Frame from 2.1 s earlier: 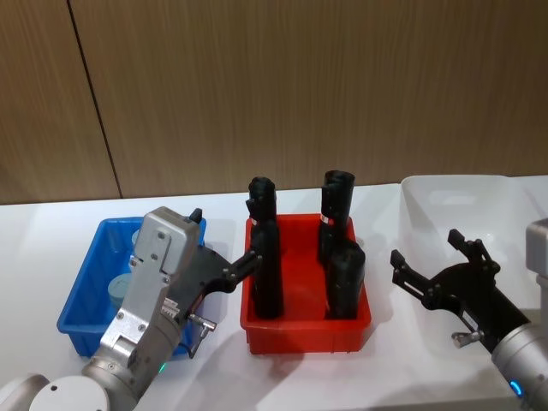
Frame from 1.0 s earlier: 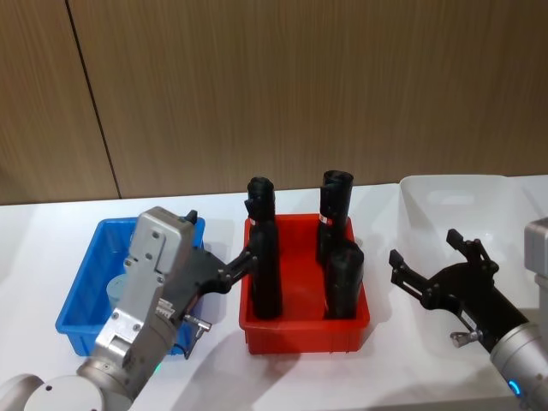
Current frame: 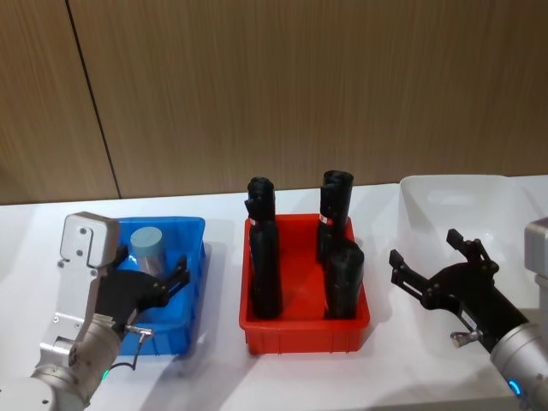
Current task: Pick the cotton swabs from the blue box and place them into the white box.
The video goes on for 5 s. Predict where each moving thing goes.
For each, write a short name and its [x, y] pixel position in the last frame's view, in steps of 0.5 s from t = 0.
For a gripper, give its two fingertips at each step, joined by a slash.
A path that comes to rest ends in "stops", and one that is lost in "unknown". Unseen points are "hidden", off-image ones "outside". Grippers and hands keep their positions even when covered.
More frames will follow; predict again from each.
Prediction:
clear swab jar with blue lid: hidden hidden hidden [129, 299] [129, 299] [129, 298] [130, 286] [138, 257] [163, 237] [194, 235] [233, 247]
robot's left gripper: [126, 254]/[181, 265] [108, 270]/[162, 276] [89, 274]/[142, 277] [89, 285]/[140, 285] [103, 292]/[152, 292] [111, 293]/[152, 293] [110, 280]/[143, 282] [114, 245]/[149, 251] [140, 222]/[174, 233] [178, 215]/[210, 231] [221, 218]/[249, 237]

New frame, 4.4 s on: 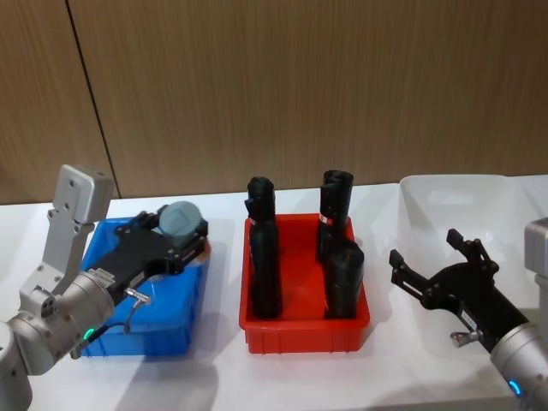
clear swab jar with blue lid: [186, 233] [225, 244] [265, 256] [294, 266] [304, 273] stops
robot's left gripper: [170, 216]/[203, 231] [210, 216]/[239, 234] [257, 228]/[281, 249] [283, 242]/[304, 265] [291, 247]/[311, 270] stops
robot's right gripper: [394, 253]/[449, 233] [394, 253]/[449, 233] [394, 253]/[449, 233] [394, 253]/[449, 233] [393, 253]/[448, 233] [385, 254]/[437, 226] [376, 267]/[419, 228] [369, 287]/[400, 239] [347, 293]/[374, 242] [326, 301]/[348, 248] [311, 303]/[332, 249]

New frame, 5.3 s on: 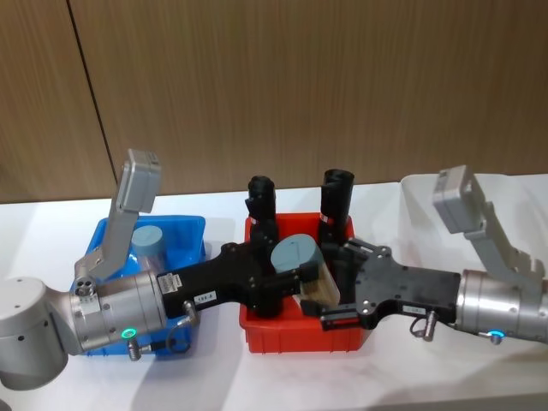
clear swab jar with blue lid: [305, 275] [305, 275] [304, 276] [303, 277] [346, 258] [388, 239] [431, 217] [463, 205] [481, 255] [488, 289] [490, 289]
robot's left gripper: [294, 249]/[313, 272] [294, 249]/[313, 272] [294, 249]/[313, 272] [290, 245]/[317, 278] [289, 244]/[317, 279] [289, 244]/[317, 279] [289, 244]/[317, 279] [289, 244]/[317, 279] [289, 244]/[317, 279] [289, 244]/[317, 279] [279, 244]/[314, 278]
robot's right gripper: [301, 305]/[322, 250] [292, 306]/[311, 255] [291, 297]/[304, 262] [290, 298]/[303, 262] [312, 287]/[326, 254] [364, 261]/[382, 233] [413, 230]/[435, 207] [450, 213]/[476, 196] [453, 219]/[490, 197] [451, 221]/[494, 197] [431, 231]/[475, 207]

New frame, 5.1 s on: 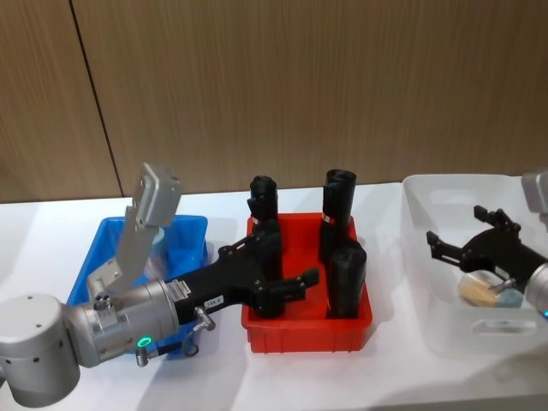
robot's left gripper: [276, 244]/[312, 278] [259, 240]/[301, 272] [238, 233]/[286, 263] [217, 225]/[269, 253] [198, 219]/[254, 244] stops
robot's right gripper: [425, 235]/[470, 210] [405, 245]/[454, 222] [395, 251]/[448, 230] [394, 253]/[449, 233] [394, 253]/[449, 233] [394, 253]/[449, 233] [391, 257]/[445, 236] [376, 267]/[425, 245] [356, 278]/[400, 256] [338, 278]/[381, 256] [322, 270]/[364, 250]

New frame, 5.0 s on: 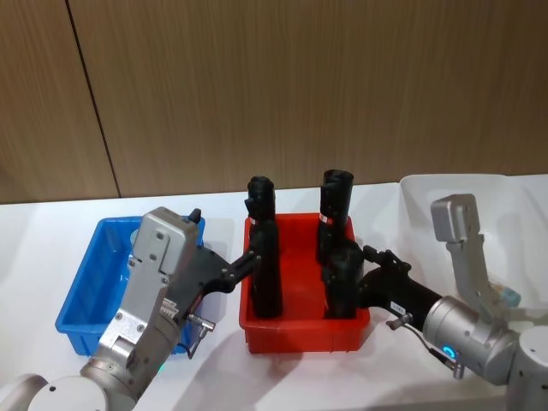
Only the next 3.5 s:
black roll of garbage bags: [344, 280] [344, 280] [342, 276] [357, 223] [412, 163] [455, 160] [468, 200] [473, 229]
robot's right gripper: [322, 270]/[364, 250] [323, 262]/[350, 249] [323, 248]/[344, 238] [340, 192]/[363, 182] [396, 131]/[422, 121] [447, 118]/[474, 109] [462, 138]/[488, 131] [454, 153]/[500, 142]

